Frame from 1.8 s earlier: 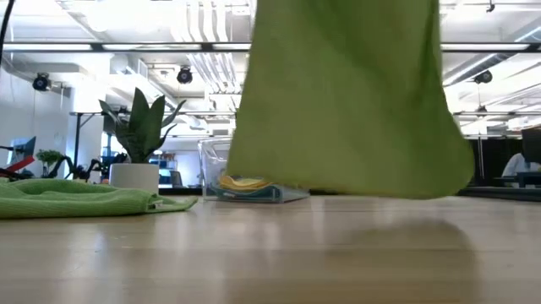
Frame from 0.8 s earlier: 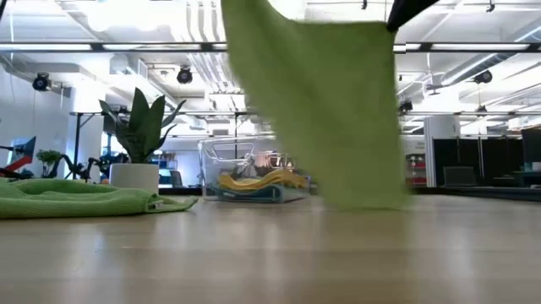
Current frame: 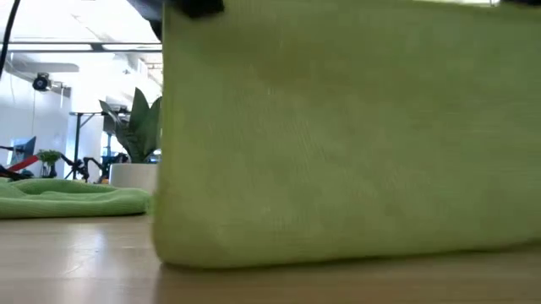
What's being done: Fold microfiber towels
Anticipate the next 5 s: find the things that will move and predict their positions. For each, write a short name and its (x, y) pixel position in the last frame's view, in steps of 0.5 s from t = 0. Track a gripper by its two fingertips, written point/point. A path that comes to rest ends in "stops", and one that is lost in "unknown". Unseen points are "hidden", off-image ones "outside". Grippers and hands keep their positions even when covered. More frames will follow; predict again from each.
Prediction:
light green microfiber towel: (355, 148) (338, 186) (336, 203) (337, 207) (336, 212) (336, 220) (336, 220) (336, 220) (336, 219) (332, 217) (327, 216)
robot's left gripper: outside (177, 113)/(177, 113) (200, 158)/(200, 158) (203, 180)/(203, 180) (201, 182)/(200, 184) (220, 141)/(218, 141) (186, 188)/(187, 191) (188, 208)/(182, 212) (186, 213)/(185, 213) (192, 182)/(192, 182) (184, 202)/(184, 202)
robot's right gripper: outside (539, 123)/(539, 123) (499, 145)/(499, 145) (471, 150)/(471, 150) (477, 157)/(459, 155) (445, 142)/(421, 143) (456, 144)/(429, 145) (456, 145)/(432, 145) (456, 145)/(434, 146) (459, 147)/(438, 147) (455, 152)/(430, 153)

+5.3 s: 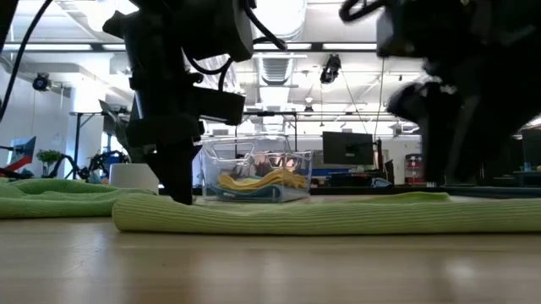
light green microfiber towel: (325, 215) (296, 211) (287, 210) (325, 213) (363, 216) (402, 219) (396, 219) (396, 219) (404, 217) (423, 214) (426, 213)
robot's left gripper: (187, 210)/(187, 210) (209, 134)/(209, 134) (211, 211)/(210, 216) (196, 213)/(195, 211) (286, 175)/(287, 175) (304, 199)/(294, 208) (305, 202)/(292, 212) (340, 209)/(329, 221) (347, 140)/(339, 147) (299, 187)/(291, 194) (305, 181)/(303, 186)
robot's right gripper: (455, 175)/(431, 178) (457, 215)/(432, 203) (389, 155)/(376, 151) (351, 247)/(342, 232) (434, 152)/(408, 154) (472, 161)/(433, 163) (466, 158)/(430, 161) (469, 160)/(433, 162) (468, 133)/(434, 136) outside/(516, 195) (509, 174)/(471, 174)

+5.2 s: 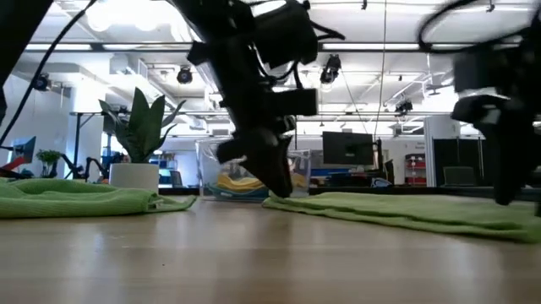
light green microfiber towel: (427, 213) (427, 208) (424, 207) (424, 207) (424, 207) (424, 207) (424, 207) (424, 207) (424, 207) (422, 208) (413, 213)
clear plastic bin with folded towels: (253, 169) (239, 163) (216, 165) (216, 165) (223, 163) (250, 154) (236, 163) (232, 165) (229, 167) stops
robot's left gripper: (287, 199)/(284, 204) (316, 165)/(312, 166) (298, 124)/(297, 123) (225, 132)/(232, 131) (229, 158)/(233, 157) (227, 143)/(227, 143) (216, 160)/(216, 160) (224, 121)/(224, 121) outside (309, 43)/outside (101, 90)/(58, 69)
robot's right gripper: outside/(503, 203) (536, 170)/(509, 161) (516, 146)/(488, 144) (502, 148)/(473, 145) (509, 148)/(478, 144) (512, 149)/(480, 145) (526, 148)/(491, 144) (530, 146)/(492, 142) (419, 143)/(404, 135) (336, 180)/(341, 168) (330, 223)/(332, 209)

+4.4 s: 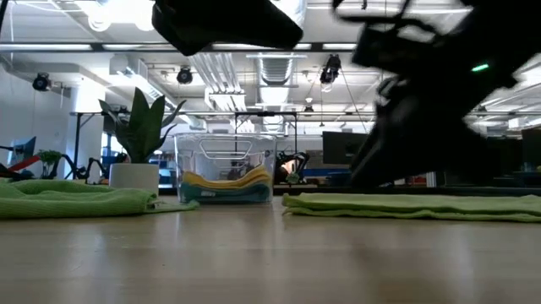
light green microfiber towel: (424, 207) (415, 212) (405, 217) (402, 219) (396, 218) (393, 218) (393, 218) (393, 218) (394, 218) (398, 218) (408, 218)
robot's left gripper: (301, 30)/outside (137, 93)/(100, 68) (253, 87)/(248, 63) (309, 198)/(325, 209) (261, 190)/(263, 199) (262, 186)/(266, 195) (263, 184)/(267, 192) (258, 186)/(261, 195) (258, 142)/(258, 138) (257, 167)/(259, 167) (256, 173)/(254, 178)
robot's right gripper: (354, 183)/(354, 169) (326, 218)/(329, 205) (413, 116)/(391, 112) outside outside outside outside outside outside outside outside

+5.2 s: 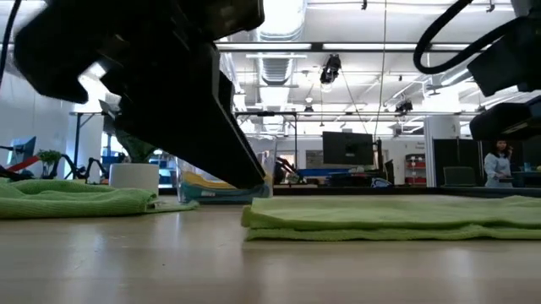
light green microfiber towel: (414, 218) (414, 218) (414, 218) (413, 213) (410, 207) (412, 207) (413, 204) (411, 188) (400, 179) (406, 178) (418, 182)
robot's left gripper: (259, 178)/(257, 185) (267, 202)/(263, 207) (265, 221)/(262, 226) (289, 155)/(290, 155) (279, 159)/(279, 159) (271, 168)/(271, 168) (269, 170)/(269, 170) (273, 115)/(273, 115) (282, 117)/(282, 117) (283, 112)/(283, 112) (295, 108)/(295, 108)
robot's right gripper: outside outside outside outside outside outside outside outside (485, 140)/(485, 140) (529, 145)/(529, 145) outside

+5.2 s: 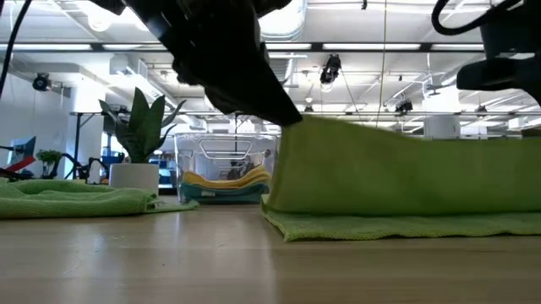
light green microfiber towel: (420, 184) (420, 204) (414, 215) (414, 215) (405, 223) (407, 221) (408, 221) (411, 220) (410, 218) (417, 209) (427, 198)
robot's left gripper: (296, 124)/(296, 124) (296, 173)/(296, 173) (296, 167)/(294, 161) (318, 184)/(326, 185) (347, 226)/(356, 227) (328, 138)/(338, 133) (338, 198)/(351, 203) (336, 205)/(348, 210) (335, 206)/(348, 210) (332, 134)/(342, 131) (334, 153)/(345, 151)
robot's right gripper: outside outside outside outside/(532, 194) (473, 211)/(449, 198) (442, 165)/(432, 157) (420, 186)/(418, 184) (425, 202)/(423, 198) (412, 208)/(411, 204) (413, 209)/(413, 209) (415, 146)/(415, 146)

